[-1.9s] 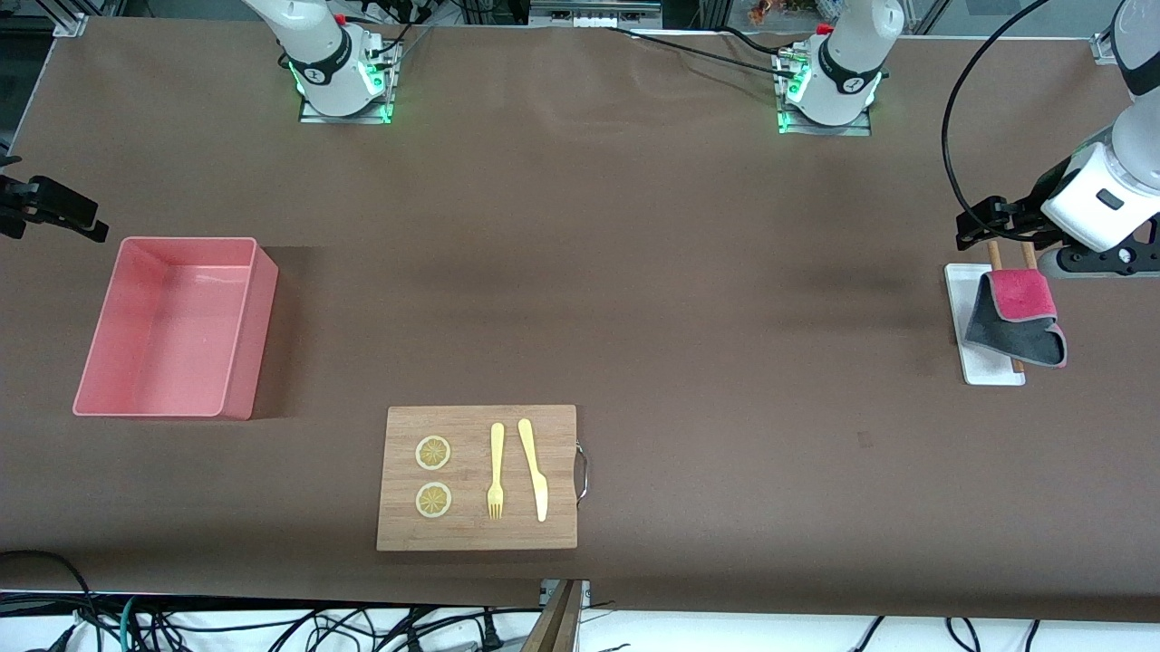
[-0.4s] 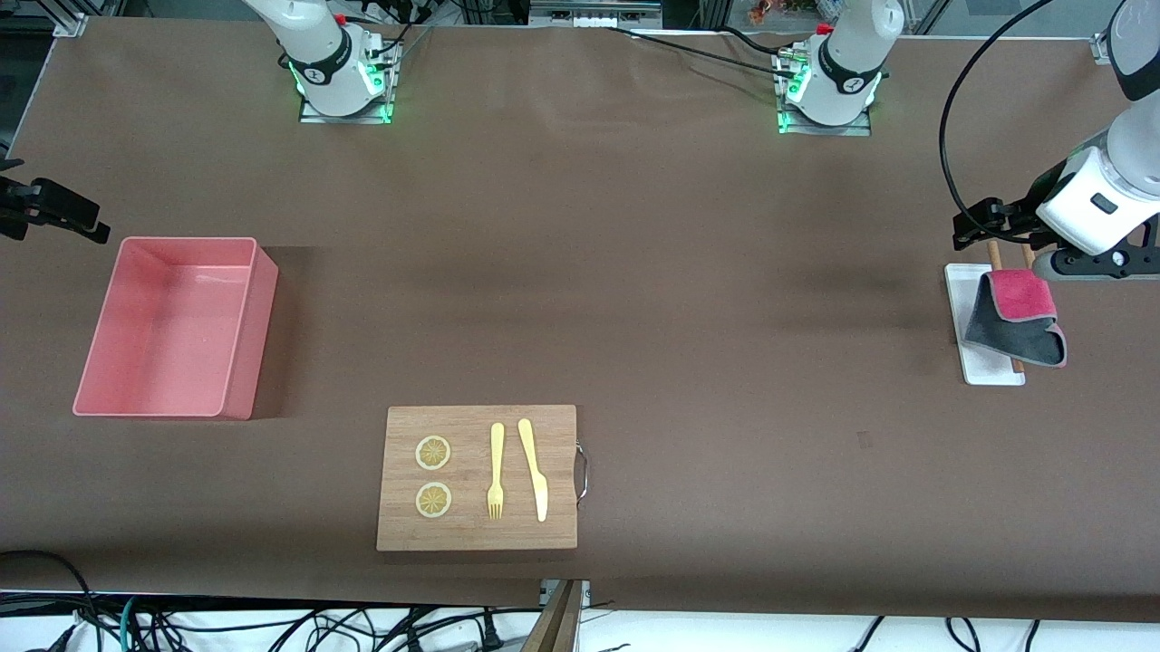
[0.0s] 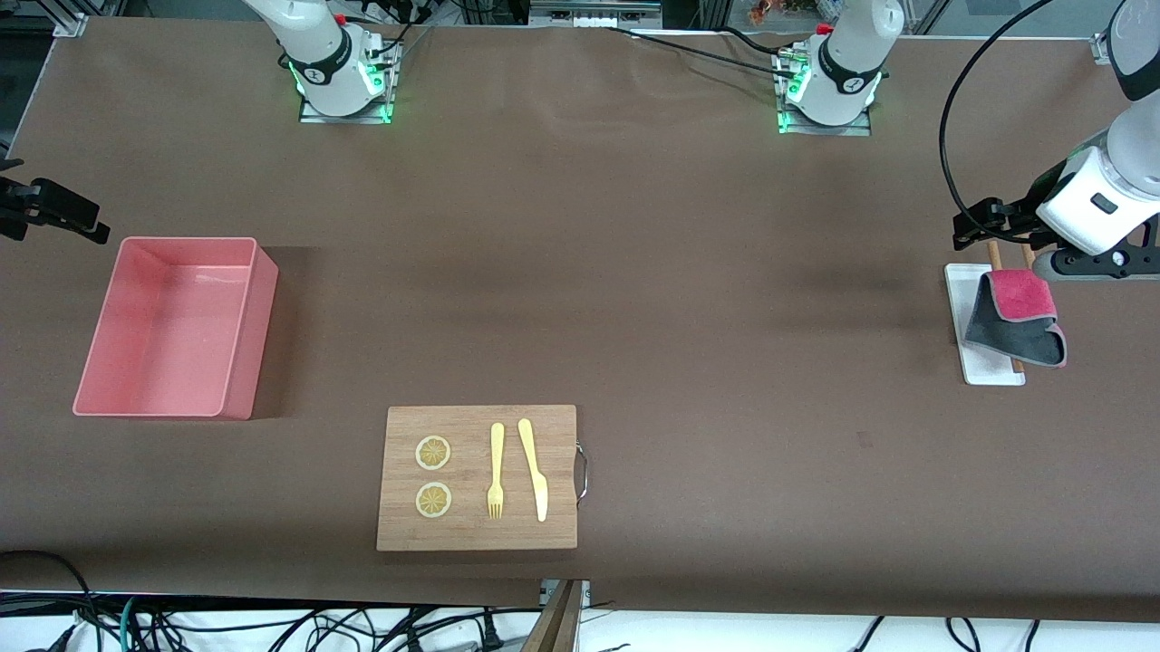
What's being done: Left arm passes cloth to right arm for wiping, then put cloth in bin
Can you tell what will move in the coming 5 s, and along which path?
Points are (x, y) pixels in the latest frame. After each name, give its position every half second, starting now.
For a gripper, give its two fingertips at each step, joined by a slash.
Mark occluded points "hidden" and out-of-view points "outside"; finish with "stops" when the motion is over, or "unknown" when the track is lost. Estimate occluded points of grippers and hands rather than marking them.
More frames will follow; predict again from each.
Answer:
robot's left gripper: (958, 243)/(1029, 241) (957, 244)/(1027, 242) (952, 250)/(1021, 249) (998, 279)/(1066, 277) (1032, 311)/(1085, 307) (1052, 339)/(1090, 337) (1041, 346)/(1069, 344) (1046, 340)/(1074, 338) (1058, 334)/(1059, 333) (1066, 323)/(1067, 323) (1073, 292)/(1075, 292)
robot's right gripper: (27, 234)/(103, 237) (26, 234)/(102, 237) (26, 234)/(102, 237) (26, 234)/(102, 238) (26, 235)/(102, 237) (27, 236)/(103, 237) (30, 238)/(106, 239) (35, 241)/(110, 242) (52, 250)/(125, 251) (76, 258)/(145, 258) (124, 258)/(182, 268)

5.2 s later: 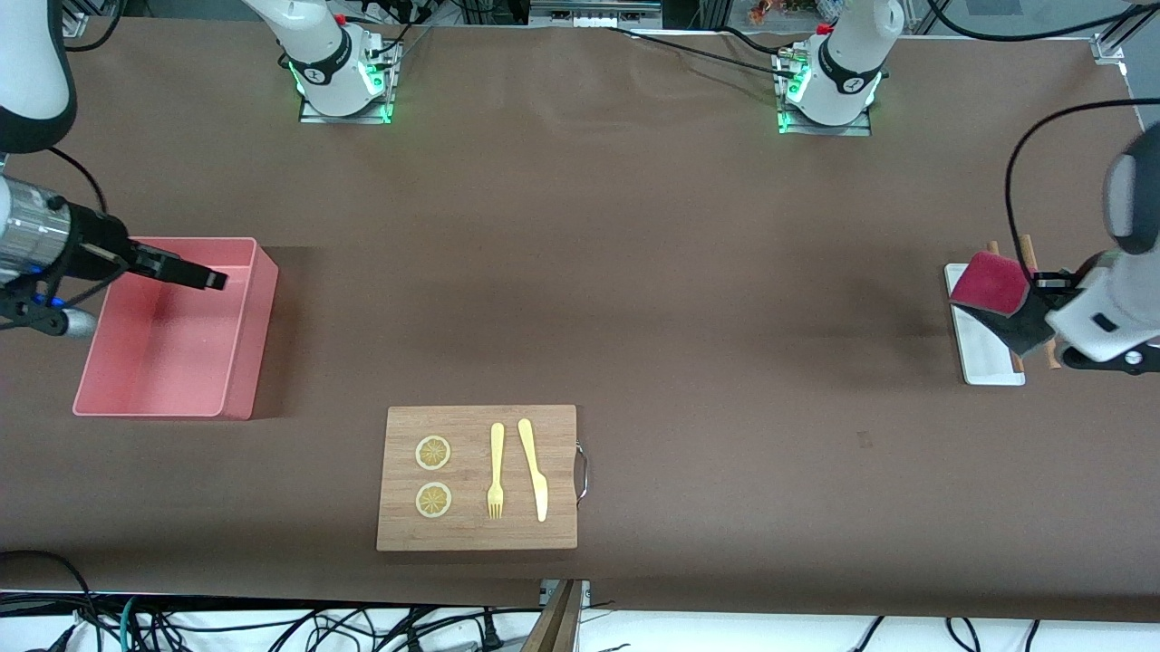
pink and grey cloth: (1002, 301) (898, 290) (789, 300) (680, 310) (585, 325) (578, 340) (572, 335) (556, 329) stops
robot's left gripper: (1070, 284)/(1071, 284) (961, 266)/(962, 266) (812, 276)/(813, 276) (683, 289)/(684, 288) (596, 308)/(597, 308) (579, 326)/(580, 326) (567, 318)/(568, 318) (550, 304)/(551, 304) stops
robot's right gripper: (172, 265)/(221, 281) (300, 283)/(338, 315) (391, 298)/(421, 340) (451, 312)/(473, 358) (499, 310)/(517, 357) (518, 292)/(538, 338) (519, 305)/(534, 353) (525, 312)/(538, 357) (538, 329)/(541, 337) (546, 326)/(547, 327) (539, 321)/(539, 322)

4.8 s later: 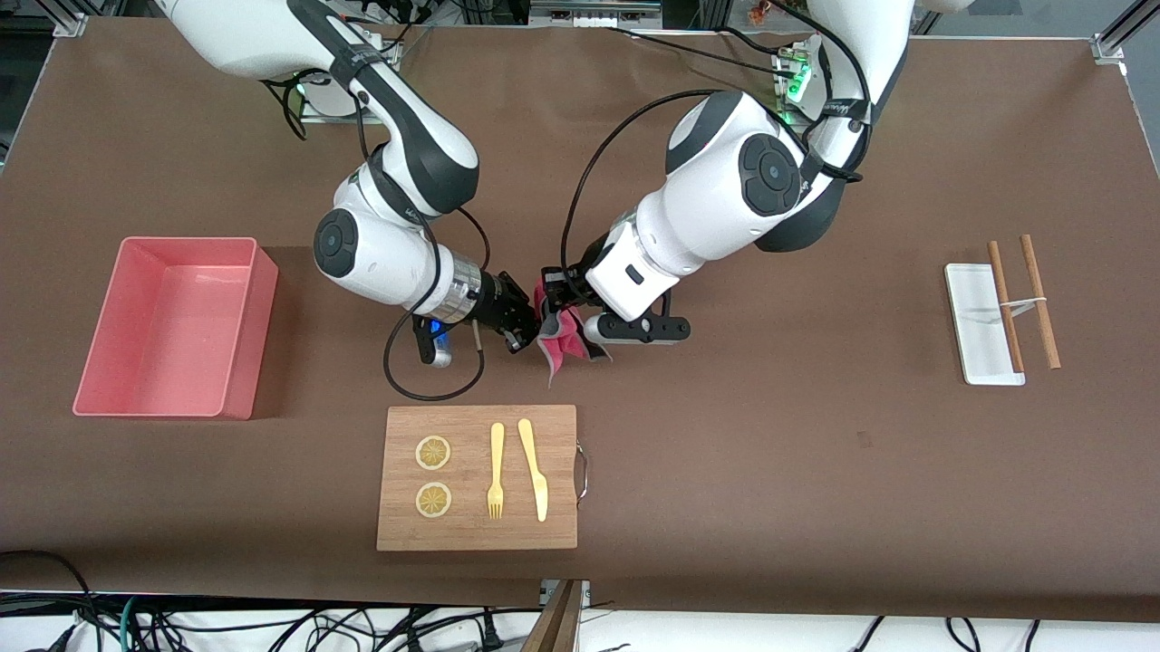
pink and grey cloth: (562, 335) (551, 323) (532, 326) (521, 309) (510, 291) (478, 296) (421, 308) (394, 315) (417, 313) (470, 315) (503, 324)
robot's left gripper: (551, 305)/(552, 305) (547, 305)/(555, 305) (529, 298)/(579, 302) (578, 305)/(637, 306) (712, 309)/(776, 300) (815, 289)/(885, 282) (916, 262)/(988, 265) (916, 242)/(992, 248) stops
robot's right gripper: (545, 325)/(545, 326) (529, 320)/(529, 321) (524, 318)/(525, 319) (529, 283)/(530, 284) (520, 256)/(520, 257) (453, 288)/(453, 289) (358, 316)/(359, 316) (326, 332)/(327, 332) (406, 338)/(407, 338) (488, 327)/(489, 328) (532, 320)/(532, 321)

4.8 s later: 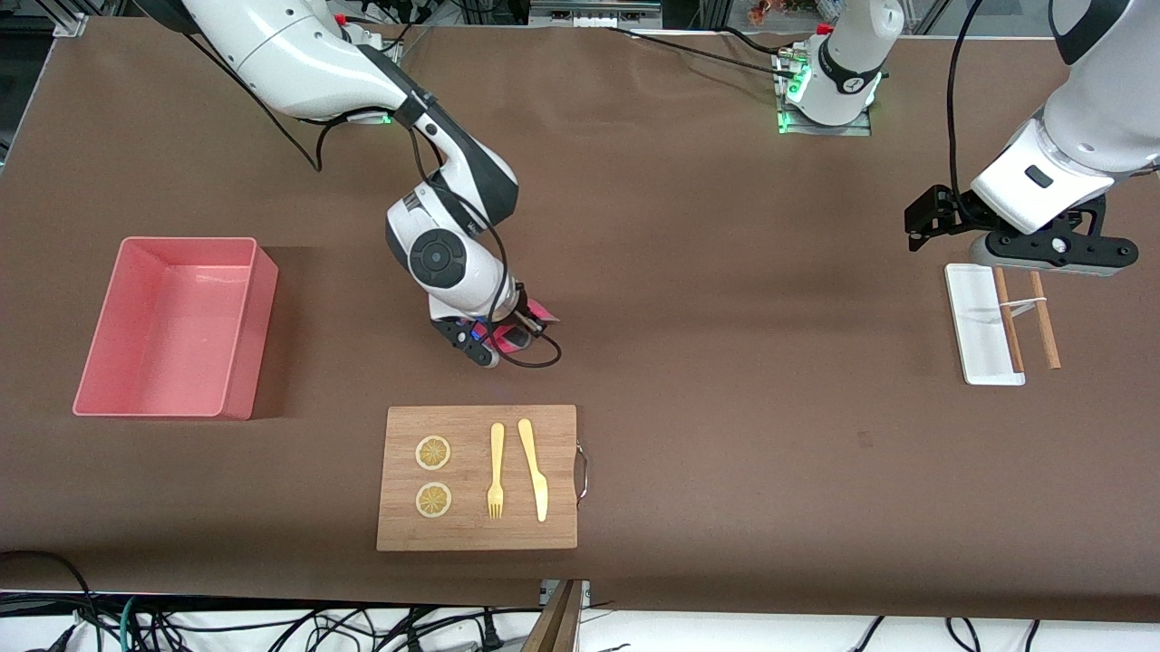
pink and grey cloth: (515, 324) (485, 324) (447, 328) (372, 338) (268, 334) (235, 327) (202, 320) (188, 328) (189, 344) stops
robot's right gripper: (528, 319)/(529, 320) (481, 336)/(482, 336) (385, 346)/(385, 346) (322, 348)/(323, 348) (236, 299)/(237, 299) (102, 261)/(103, 261) (115, 288)/(116, 288) (154, 318)/(155, 318) (188, 339)/(191, 339) (140, 343)/(181, 339) (97, 273)/(160, 272)

